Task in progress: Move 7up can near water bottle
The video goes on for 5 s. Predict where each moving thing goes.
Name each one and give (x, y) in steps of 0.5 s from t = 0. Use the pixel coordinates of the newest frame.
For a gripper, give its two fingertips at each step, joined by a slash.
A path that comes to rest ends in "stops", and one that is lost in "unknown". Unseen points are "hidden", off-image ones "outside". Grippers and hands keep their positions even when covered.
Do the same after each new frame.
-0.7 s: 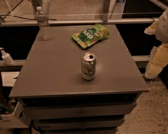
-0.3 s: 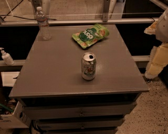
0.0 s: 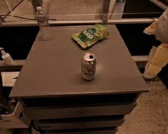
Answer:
silver 7up can: (89, 66) (89, 66) (89, 66) (89, 66) (89, 66) (88, 65) (88, 62) (83, 51) (83, 50) (80, 46) (73, 39)
robot gripper: (146, 76)/(144, 31) (134, 80)/(133, 38) (118, 82)/(118, 44) (102, 82)/(103, 49) (91, 82)/(94, 52) (84, 77)/(87, 55) (82, 68)/(84, 55) (77, 55)/(79, 44) (77, 54)/(79, 43) (73, 50)/(76, 40) (66, 42)/(69, 33)

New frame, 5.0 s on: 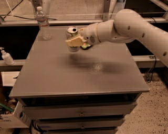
silver 7up can: (73, 39) (67, 36) (61, 33) (55, 31) (49, 30) (49, 32) stops
robot gripper: (66, 42)/(69, 33) (61, 39)/(64, 30) (55, 35)/(58, 27) (49, 33)/(52, 25) (43, 32)/(46, 25) (43, 33)/(46, 26) (43, 35)/(47, 25) (43, 37)/(48, 24) (43, 40)/(49, 23) (52, 41)/(59, 24) (63, 46)/(71, 27)

